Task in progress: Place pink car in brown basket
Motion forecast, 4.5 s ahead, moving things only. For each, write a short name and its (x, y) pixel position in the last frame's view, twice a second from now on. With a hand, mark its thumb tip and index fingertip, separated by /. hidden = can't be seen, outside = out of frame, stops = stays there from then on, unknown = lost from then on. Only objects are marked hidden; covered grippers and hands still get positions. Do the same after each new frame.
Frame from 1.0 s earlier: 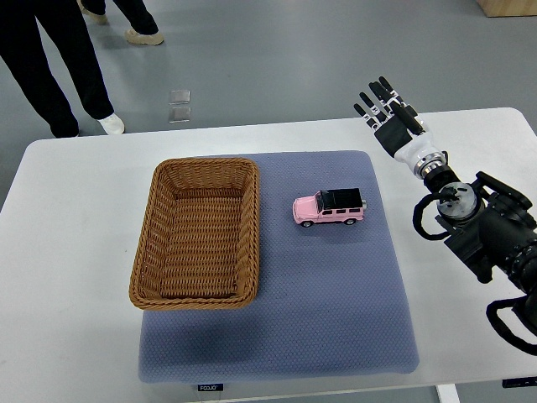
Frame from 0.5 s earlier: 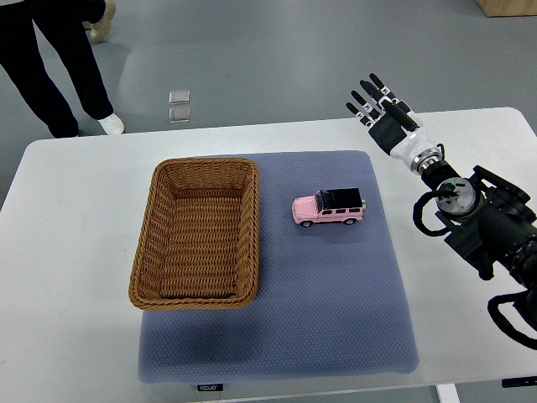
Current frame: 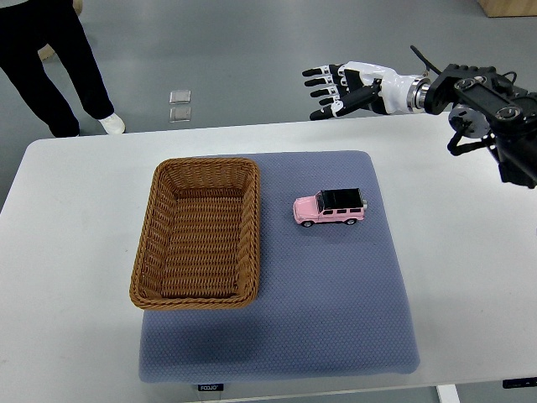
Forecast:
pink toy car: (329, 207) (329, 207) (329, 207) (329, 203) (330, 179) (288, 173) (205, 196) (207, 213) (203, 228) (203, 228)
black and white robot hand: (311, 117)/(304, 73) (352, 192)/(310, 151) (346, 218)/(311, 177) (346, 217)/(318, 182) (349, 189)/(328, 155) (309, 180)/(288, 146) (227, 201)/(204, 164) (223, 220)/(204, 184) (228, 221)/(195, 172) (242, 108)/(244, 55)

